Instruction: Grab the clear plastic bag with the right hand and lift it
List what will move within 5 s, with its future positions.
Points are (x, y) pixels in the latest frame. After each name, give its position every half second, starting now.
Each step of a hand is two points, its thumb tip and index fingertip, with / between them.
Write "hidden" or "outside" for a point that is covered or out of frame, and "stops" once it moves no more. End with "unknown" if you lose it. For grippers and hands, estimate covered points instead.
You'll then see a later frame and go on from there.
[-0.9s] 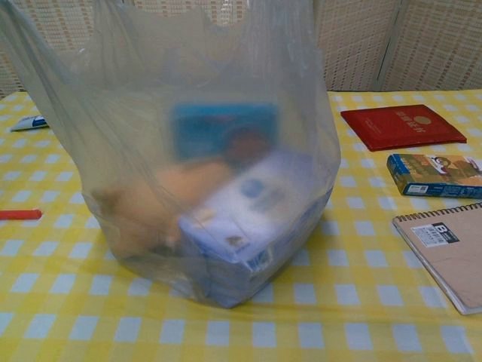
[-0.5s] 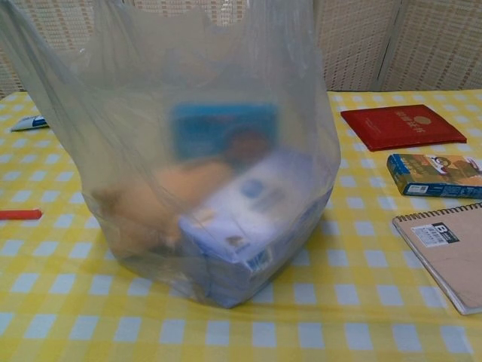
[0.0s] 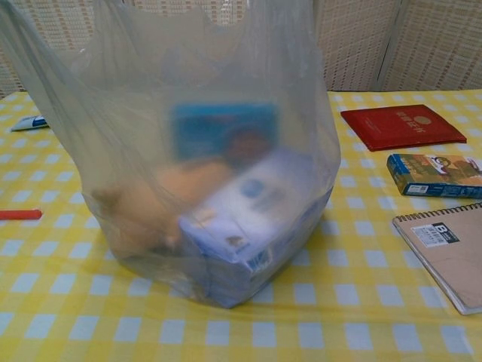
clear plastic bag with items inside: (194, 147) (194, 147) (194, 147) (194, 147) (193, 147) (192, 149) (191, 149) (189, 151) (185, 156) (181, 159) (181, 160)
black five-fingered robot hand: outside (446, 134)/(373, 24) (393, 114)/(310, 1) (344, 103)/(260, 0) (297, 69)/(222, 0) (253, 56)/(188, 0) (233, 44)/(167, 0) (199, 65)/(139, 0) (145, 103)/(98, 16) (95, 119)/(60, 27) (59, 115)/(38, 22)

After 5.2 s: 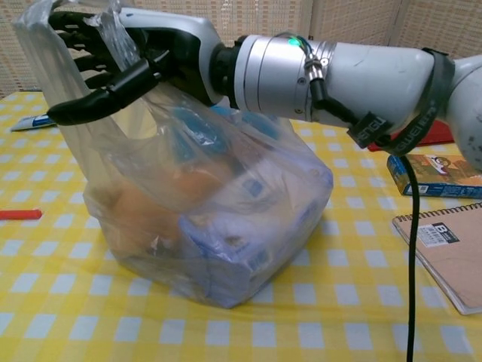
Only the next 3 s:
clear plastic bag with items inside: (181, 160) (183, 157) (185, 153) (195, 149) (203, 147) (181, 127) (124, 60)
black five-fingered robot hand: (47, 114)/(32, 20) (21, 73)/(23, 2) (49, 12)/(48, 0) outside outside outside outside

